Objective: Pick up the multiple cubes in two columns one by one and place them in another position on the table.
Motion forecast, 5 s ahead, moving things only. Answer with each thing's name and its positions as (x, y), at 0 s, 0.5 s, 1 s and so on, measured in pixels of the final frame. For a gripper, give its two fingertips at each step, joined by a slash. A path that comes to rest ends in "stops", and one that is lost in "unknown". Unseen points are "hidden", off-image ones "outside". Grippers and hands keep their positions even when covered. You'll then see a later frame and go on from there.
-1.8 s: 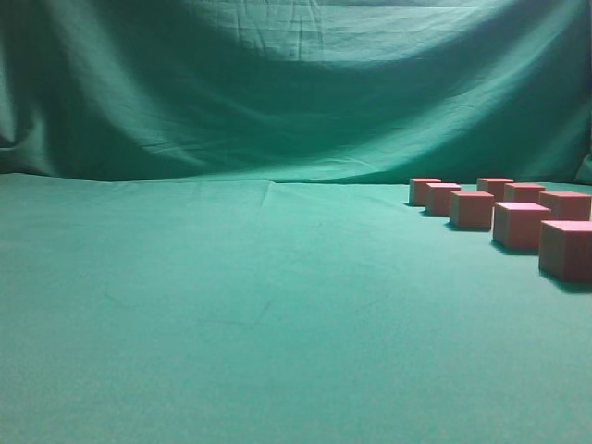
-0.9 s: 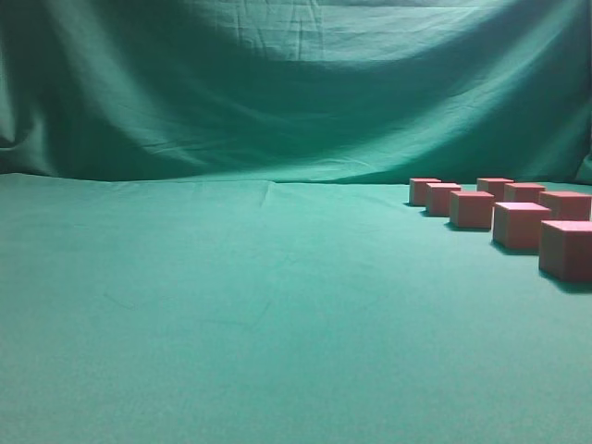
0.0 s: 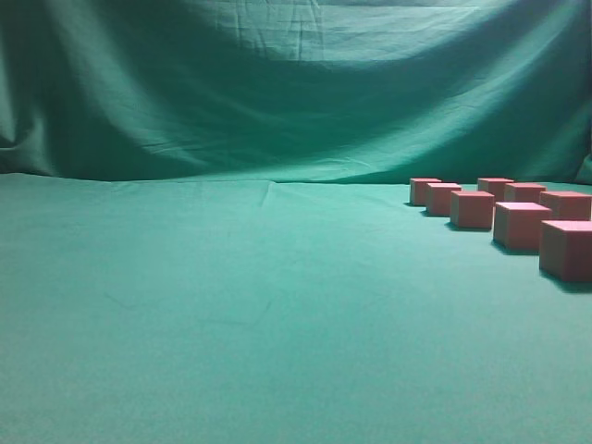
pink cube: (574, 251) (574, 251) (574, 251) (574, 251) (574, 251) (574, 251) (575, 245) (531, 173) (430, 100) (374, 178) (369, 203)
black robot gripper: outside outside outside outside outside (524, 212)/(590, 207) (533, 253)/(590, 245) (507, 184)/(549, 178) (409, 109)/(446, 105) (358, 188)/(386, 182) (347, 210)/(382, 204)

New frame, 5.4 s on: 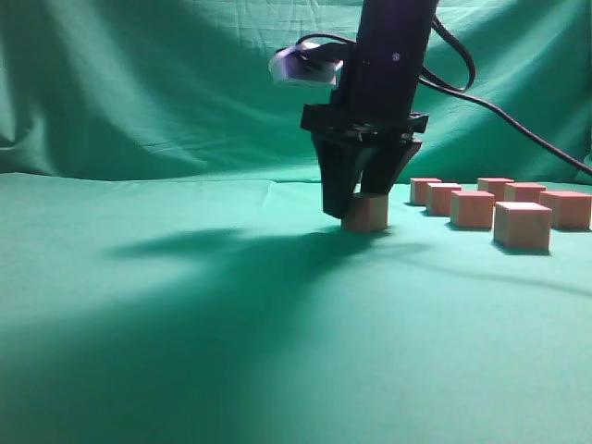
pink cube: hidden hidden hidden hidden hidden hidden hidden hidden (359, 86) (305, 165) (305, 198)
black robot gripper: (335, 216)/(377, 211) (314, 107)/(370, 111) outside outside outside outside outside outside (342, 86)/(369, 86) (292, 168)/(313, 166) (292, 201)/(313, 197)

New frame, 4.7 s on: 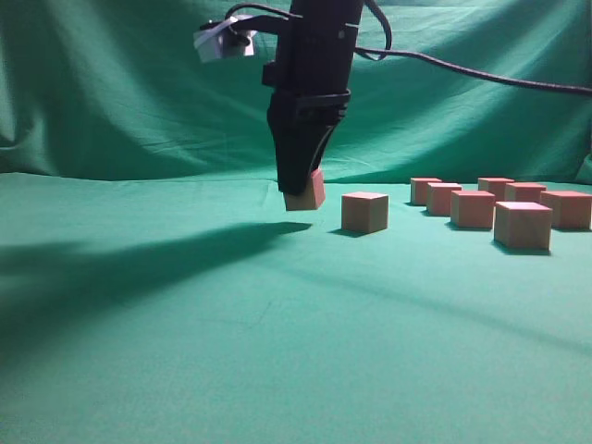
pink cube: (303, 190) (306, 205) stops
pink cube: (522, 226) (522, 226) (522, 226) (522, 226) (522, 226) (522, 226) (522, 226) (515, 224) (416, 136) (282, 133) (247, 168)
black robot gripper: (291, 193)/(312, 190) (293, 208)/(314, 203) outside outside outside (526, 119)/(590, 122) (492, 187)/(567, 188) (482, 226)/(541, 225) (392, 141)/(438, 142) (259, 138)/(302, 142) (225, 174)/(266, 176)

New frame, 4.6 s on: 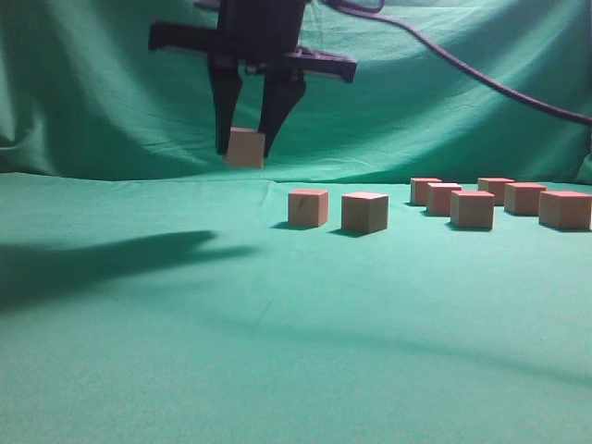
pink cube: (244, 148) (247, 176) (251, 204) stops
black robot gripper: (222, 154)/(264, 157) (226, 182)/(267, 184) (230, 211)/(271, 210) (212, 188)/(264, 186) (196, 136)/(256, 135) (191, 56)/(252, 58) outside outside (590, 162)/(590, 162) (588, 218)/(590, 217) (584, 205)/(590, 204)

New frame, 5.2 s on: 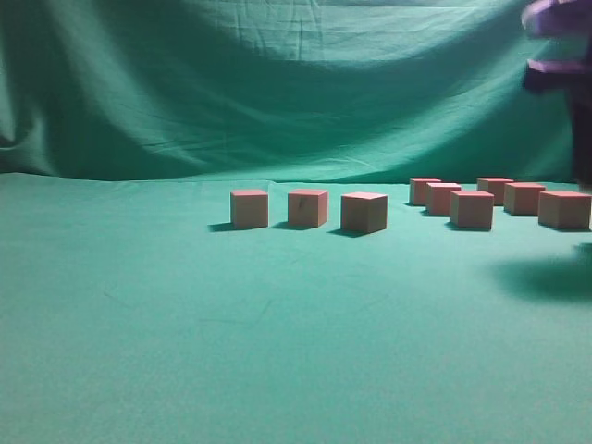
pink cube: hidden (336, 63) (263, 137) (205, 200) (211, 210) (213, 217) stops
black robot gripper: (583, 186)/(590, 186) (311, 70)/(356, 68) (237, 144)/(284, 146) (180, 206)/(228, 211) (187, 217)/(233, 220) (182, 221)/(241, 222) (160, 139)/(253, 146) (159, 23)/(246, 35) outside outside (443, 205)/(507, 204)

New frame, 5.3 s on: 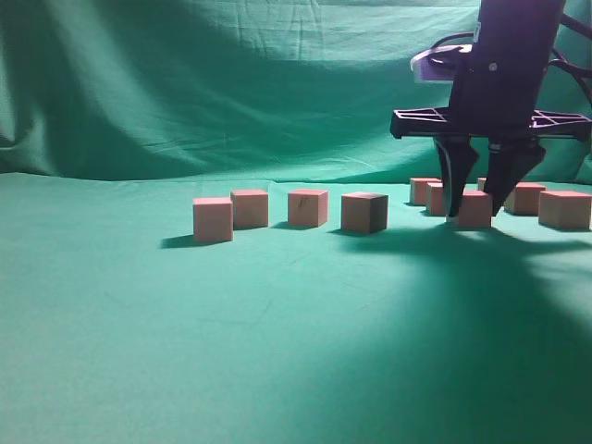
pink cube: (470, 209) (486, 129) (349, 102) (284, 165) (235, 216) (235, 225) stops
black robot gripper: (452, 216)/(492, 216) (467, 136)/(510, 133) (330, 110)/(374, 105) (266, 175)/(308, 168) (213, 222)/(259, 214) (195, 214)/(265, 203) (179, 138)/(263, 135) (175, 48)/(253, 55) outside (555, 119)/(590, 119) (544, 186)/(589, 182)

